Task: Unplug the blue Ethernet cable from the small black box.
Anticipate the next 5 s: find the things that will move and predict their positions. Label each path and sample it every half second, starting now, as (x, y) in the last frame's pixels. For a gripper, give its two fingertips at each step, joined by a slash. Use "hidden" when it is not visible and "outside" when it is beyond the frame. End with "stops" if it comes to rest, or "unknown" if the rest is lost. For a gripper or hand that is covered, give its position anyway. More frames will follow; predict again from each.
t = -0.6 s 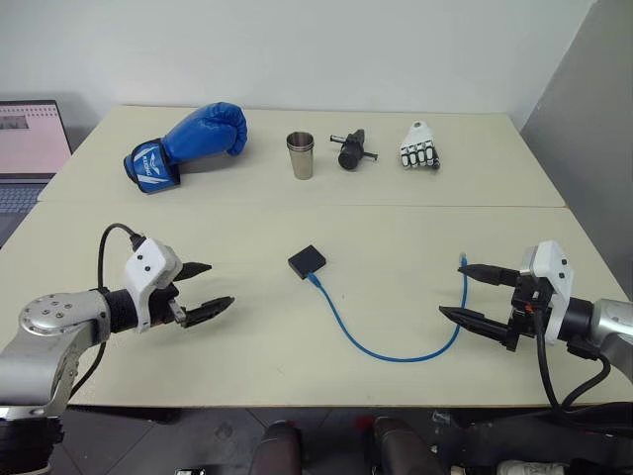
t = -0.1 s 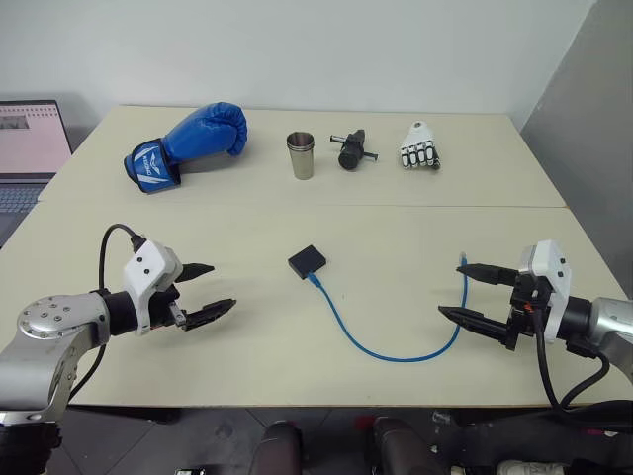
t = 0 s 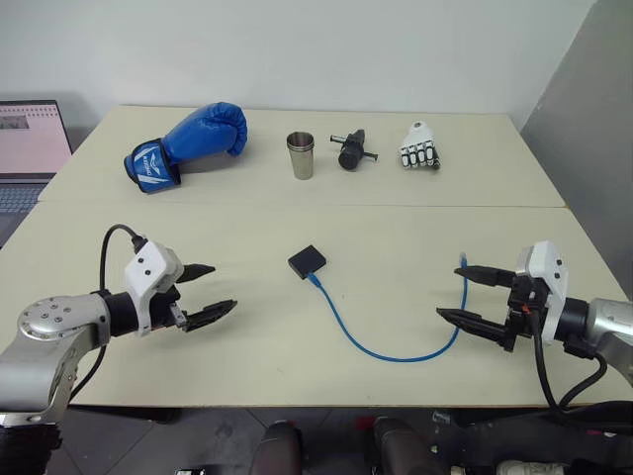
small black box: (307, 261) (307, 261) (307, 261) (307, 261) (308, 258) (303, 250) (297, 256) (291, 261) (289, 264) (293, 263) (296, 262)
blue Ethernet cable: (398, 321) (398, 321) (398, 321) (399, 320) (408, 313) (423, 295) stops
left gripper: (216, 268)/(237, 302) (225, 275)/(242, 312) (235, 283)/(246, 323) (238, 284)/(249, 323) (244, 283)/(258, 311) (270, 273)/(280, 284) (279, 271)/(288, 281) (288, 270)/(295, 278) (294, 269)/(300, 276) stops
right gripper: (454, 270)/(436, 310) (400, 273)/(376, 306) (345, 276)/(317, 302) (325, 276)/(304, 292) (326, 271)/(322, 276) (328, 256)/(328, 265) (323, 259)/(324, 268) (318, 262)/(319, 271) (316, 264)/(316, 276) (321, 264)/(317, 280) (325, 264)/(318, 284)

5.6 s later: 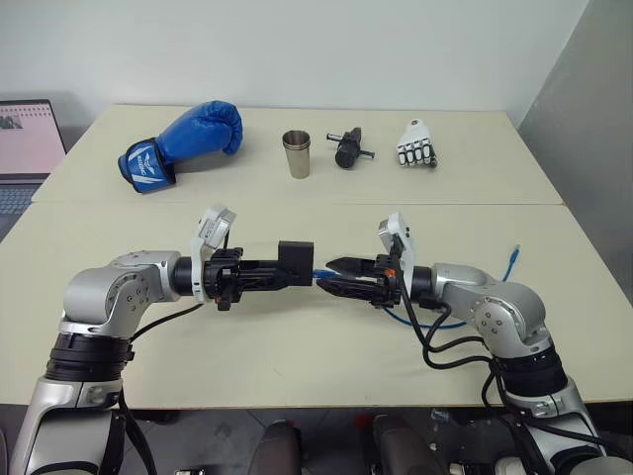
small black box: (296, 263) (296, 263) (297, 262) (298, 262) (298, 260) (288, 261) (282, 263) (281, 249) (267, 226) (246, 227) (224, 228)
blue Ethernet cable: (422, 296) (423, 296) (423, 297) (423, 297) (423, 298) (431, 300) (456, 295) (489, 283) (494, 279) stops
left gripper: (299, 268)/(300, 277) (299, 268)/(300, 277) (300, 267)/(301, 276) (301, 267)/(302, 276) (301, 265)/(302, 274) (291, 266)/(292, 275) (285, 268)/(286, 277) (284, 254)/(286, 262) (269, 230)/(276, 235) (241, 230)/(260, 235) (213, 230)/(244, 235)
right gripper: (325, 264)/(315, 282) (325, 262)/(314, 281) (324, 262)/(314, 279) (323, 263)/(314, 276) (321, 266)/(316, 273) (338, 266)/(333, 271) (382, 245)/(377, 250) (429, 209)/(415, 219) (415, 206)/(388, 228) (383, 223)/(361, 253) (351, 240)/(334, 279)

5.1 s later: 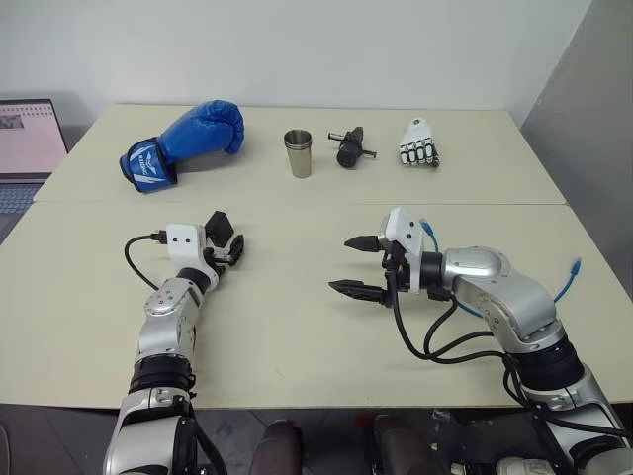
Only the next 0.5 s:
left gripper: (208, 230)/(241, 235) (211, 251)/(245, 265)
right gripper: (344, 243)/(328, 284) (370, 255)/(355, 295)

